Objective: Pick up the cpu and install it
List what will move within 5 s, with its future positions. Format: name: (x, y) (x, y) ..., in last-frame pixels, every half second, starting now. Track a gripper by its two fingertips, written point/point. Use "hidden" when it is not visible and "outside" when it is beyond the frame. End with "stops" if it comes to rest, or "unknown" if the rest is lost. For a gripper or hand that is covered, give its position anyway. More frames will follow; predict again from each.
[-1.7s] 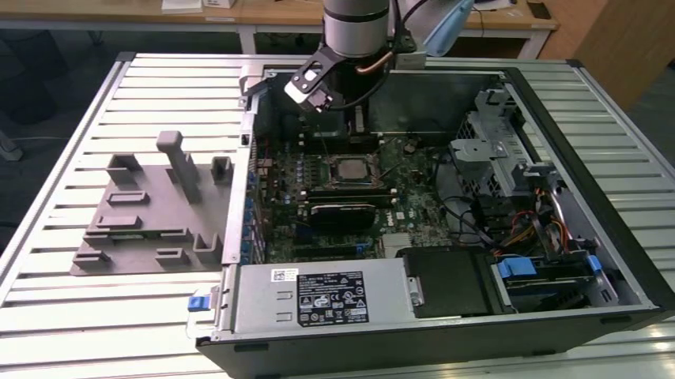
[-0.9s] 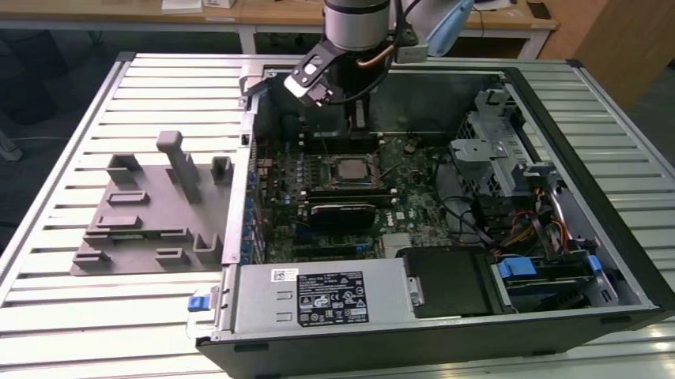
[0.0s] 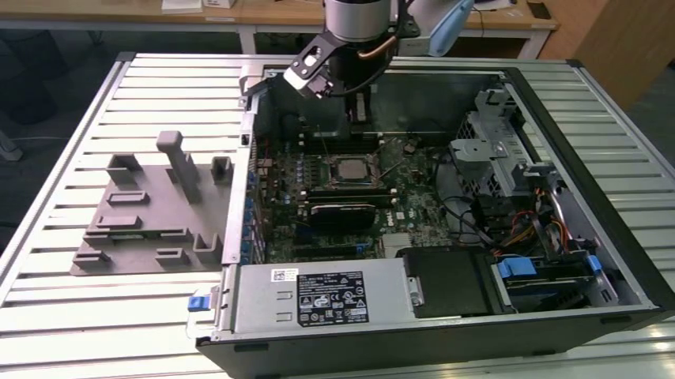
gripper: (355, 146)/(355, 145) (355, 143)/(355, 143) (355, 141)/(355, 141) (356, 138)/(356, 138) (356, 135)/(356, 135) (357, 133)/(357, 132) (357, 128)/(357, 128) (358, 125)/(358, 125) (358, 123)/(358, 122) (358, 120)/(358, 120) (359, 117)/(359, 117)

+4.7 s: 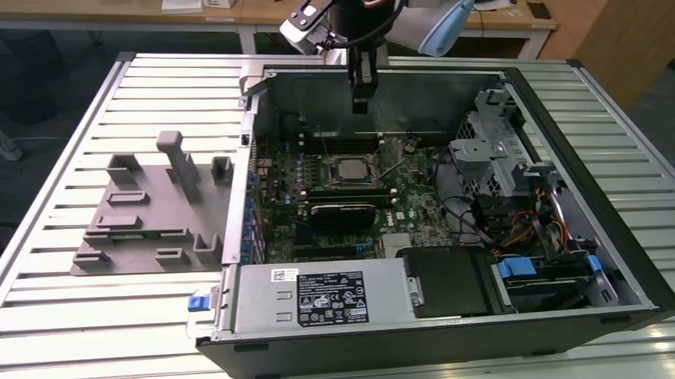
gripper: (358, 119)/(358, 119) (359, 116)/(359, 116) (358, 119)/(358, 118) (358, 121)/(358, 121) (358, 124)/(358, 124) (357, 126)/(357, 126) (357, 127)/(357, 127) (357, 128)/(357, 127) (357, 129)/(357, 128) (357, 132)/(357, 131) (356, 135)/(356, 134)

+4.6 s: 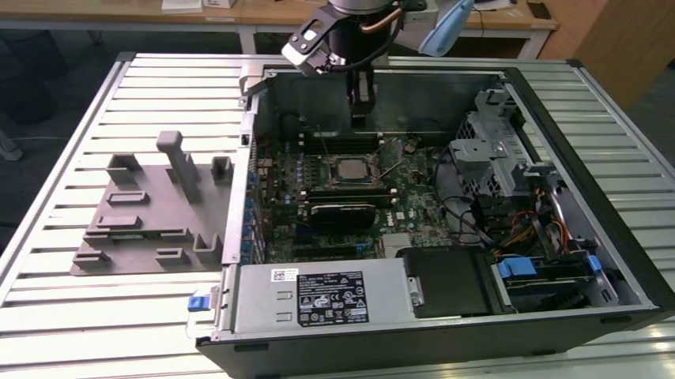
gripper: (357, 132)/(357, 132) (356, 135)/(356, 135) (356, 139)/(356, 139) (355, 143)/(355, 143) (355, 146)/(355, 146) (354, 150)/(354, 149) (354, 152)/(354, 152) (353, 154)/(353, 153) (353, 156)/(353, 155) (352, 159)/(352, 158) (351, 161)/(351, 161)

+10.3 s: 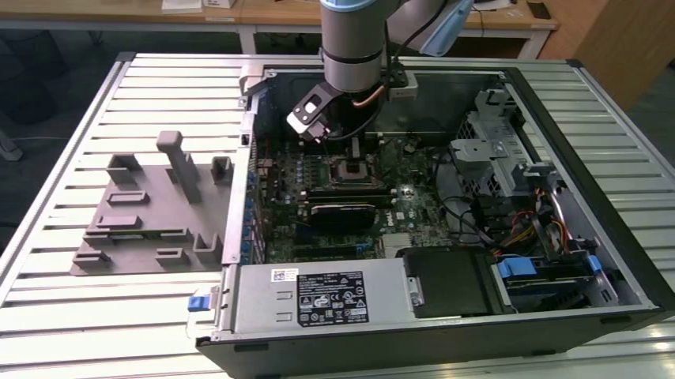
gripper: (351, 173)/(351, 173) (351, 172)/(351, 172) (351, 170)/(351, 170) (352, 165)/(352, 165) (353, 159)/(353, 159) stops

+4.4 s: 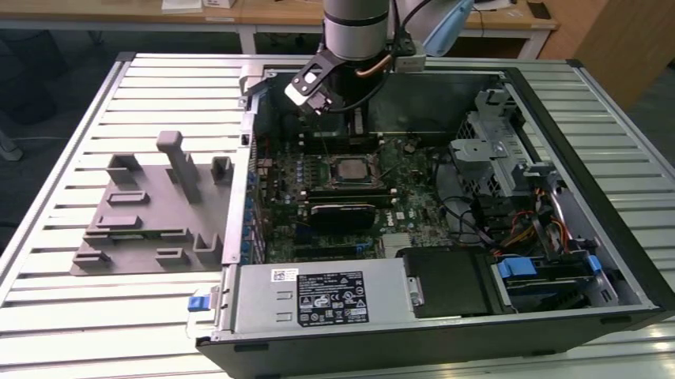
gripper: (353, 155)/(353, 154) (354, 155)/(354, 154) (358, 154)/(358, 154) (362, 154)/(362, 154) (366, 154)/(366, 154) (368, 153)/(368, 153) (369, 151)/(369, 151) (372, 151)/(372, 151) (375, 150)/(375, 150) (376, 149)/(376, 149) (377, 145)/(377, 145)

